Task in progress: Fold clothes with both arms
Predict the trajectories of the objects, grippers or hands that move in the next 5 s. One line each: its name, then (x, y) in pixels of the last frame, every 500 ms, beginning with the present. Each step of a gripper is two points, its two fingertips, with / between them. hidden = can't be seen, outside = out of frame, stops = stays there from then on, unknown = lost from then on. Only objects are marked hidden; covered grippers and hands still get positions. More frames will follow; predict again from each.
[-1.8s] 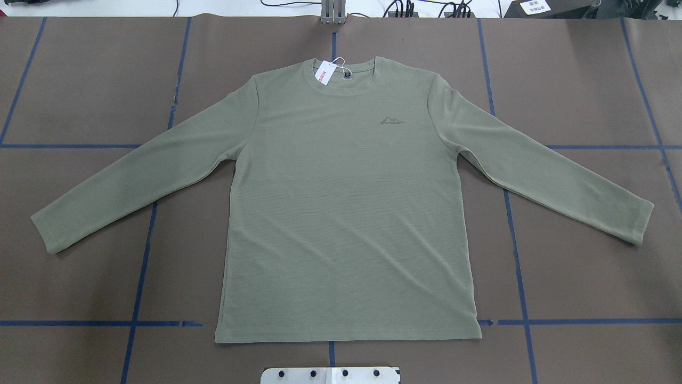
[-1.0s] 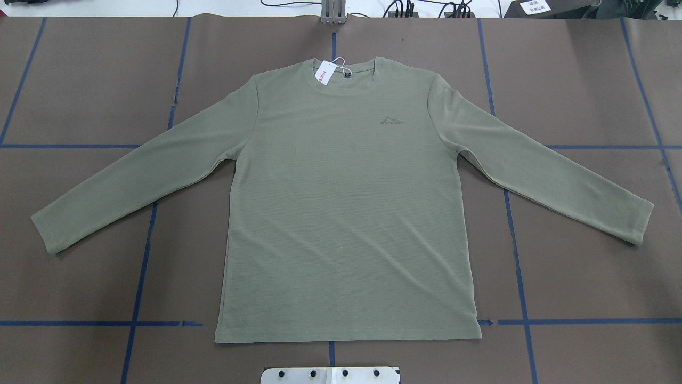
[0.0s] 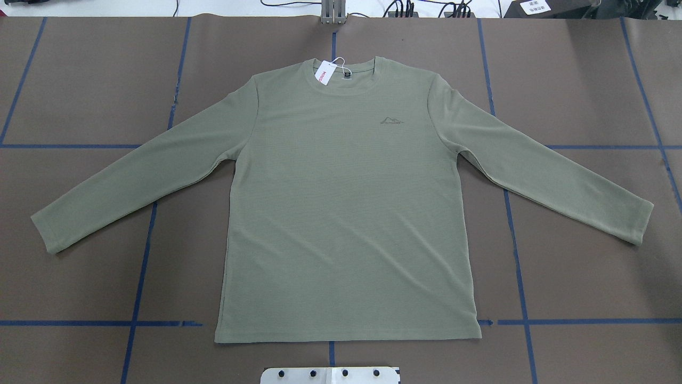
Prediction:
green long-sleeve shirt: (344, 199) (344, 199) (344, 199) (344, 199) (344, 199) (344, 199) (344, 199) (342, 199) (335, 199) (323, 200) (319, 201)
robot's right gripper: outside (660, 171)/outside (634, 191)/(659, 190) (630, 199)/(653, 198) (632, 202)/(654, 201) (634, 202)/(648, 201) (635, 197)/(636, 197) (622, 174)/(623, 174) (564, 118)/(565, 118) (408, 73)/(409, 73) (292, 92)/(293, 92)

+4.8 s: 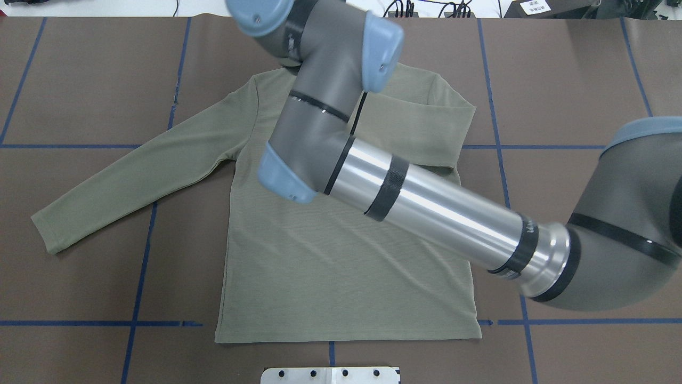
robot's left gripper: outside outside outside outside outside outside outside/(25, 214) (32, 225)/(62, 246) (41, 234)/(67, 253) (51, 241)/(66, 253) (58, 246)/(61, 249)
robot's right gripper: (320, 76)/(321, 77) (257, 110)/(258, 110) (246, 114)/(248, 114) (227, 84)/(260, 94) (294, 21)/(342, 29) (479, 17)/(529, 14) (656, 64)/outside outside stops

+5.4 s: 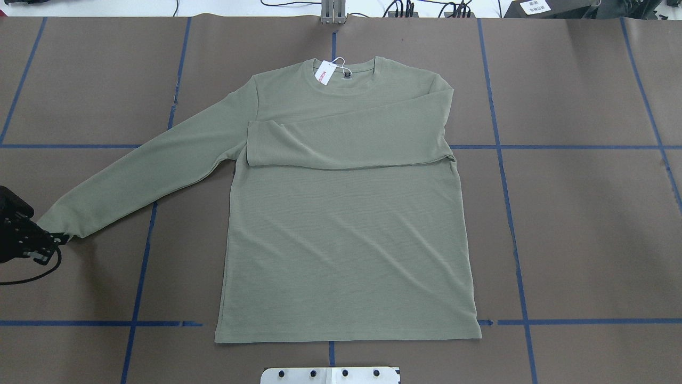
green long-sleeve shirt: (319, 202) (328, 201) (337, 201) (345, 203) stops
robot's left gripper: (67, 234)/(68, 234) (91, 134)/(91, 134) (172, 51)/(173, 52) (292, 44)/(293, 44) (367, 99)/(368, 99) (399, 147)/(400, 148) (422, 169)/(423, 169) (411, 156)/(447, 166) (331, 128)/(372, 142) (242, 91)/(277, 112) (177, 71)/(205, 97)
robot's right gripper: outside outside outside outside outside outside outside outside (647, 94)/outside (455, 108)/(500, 103) (355, 135)/(394, 133)

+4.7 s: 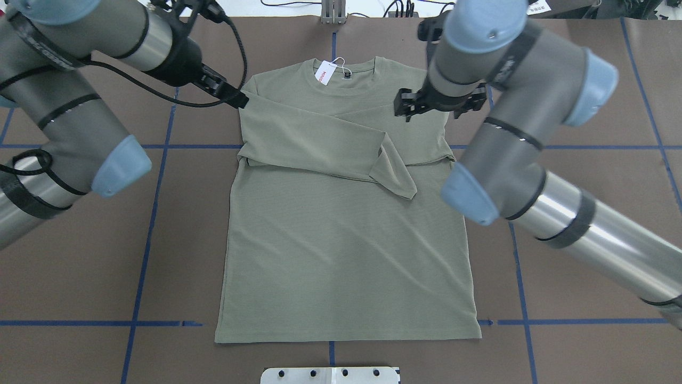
robot's left gripper: (214, 80)/(246, 103) (172, 71)/(199, 97) (168, 75)/(195, 100) (168, 76)/(195, 101) stops
robot's right gripper: (410, 118)/(453, 115) (344, 145)/(379, 142) (350, 158)/(376, 154) (357, 166)/(379, 161) (362, 169)/(381, 163) (362, 169)/(381, 164) (368, 170)/(385, 165) (381, 169)/(381, 169) (374, 166)/(380, 164) (366, 166)/(389, 161) (368, 169)/(386, 169)

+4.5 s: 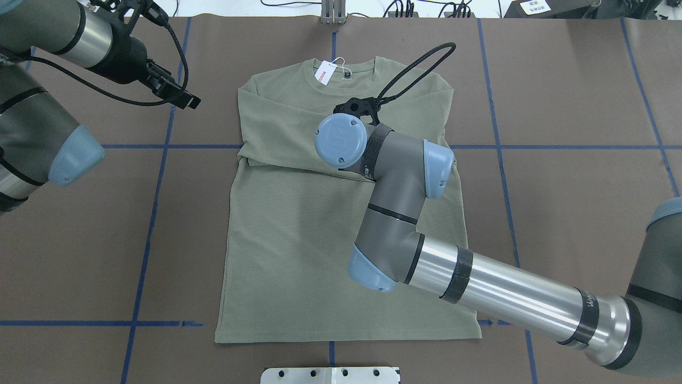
robot's right gripper: (366, 166)/(389, 161) (368, 169)/(386, 169) (367, 175)/(381, 175) (367, 178)/(382, 178) (369, 176)/(383, 175) (371, 175)/(385, 174) (372, 175)/(386, 174) (378, 171)/(379, 171) (386, 157)/(388, 157) stops

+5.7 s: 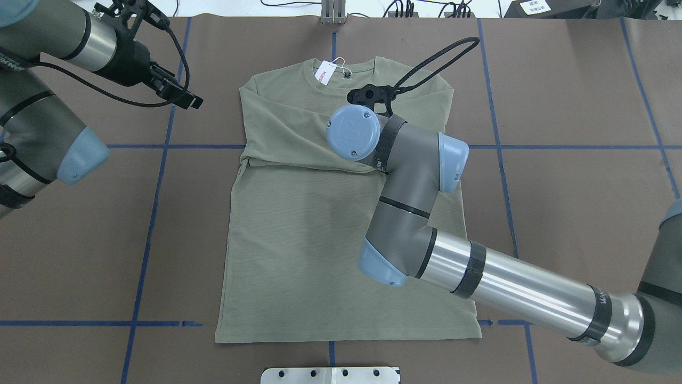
robot's left gripper: (174, 80)/(200, 104) (174, 80)/(200, 104) (174, 81)/(200, 105) (174, 81)/(200, 105) (175, 81)/(200, 104) (175, 80)/(200, 104) (175, 79)/(201, 103) (174, 80)/(204, 99) (166, 150)/(201, 160) (193, 229)/(224, 226) (208, 295)/(235, 288)
robot's right gripper: (386, 150)/(386, 150) (372, 146)/(389, 145) (375, 150)/(390, 147) (382, 146)/(383, 146) (404, 139)/(405, 138) (432, 137)/(433, 137) (440, 135)/(445, 133) (406, 139)/(439, 131) (415, 177)/(455, 181) (437, 245)/(474, 259) (450, 270)/(485, 288)

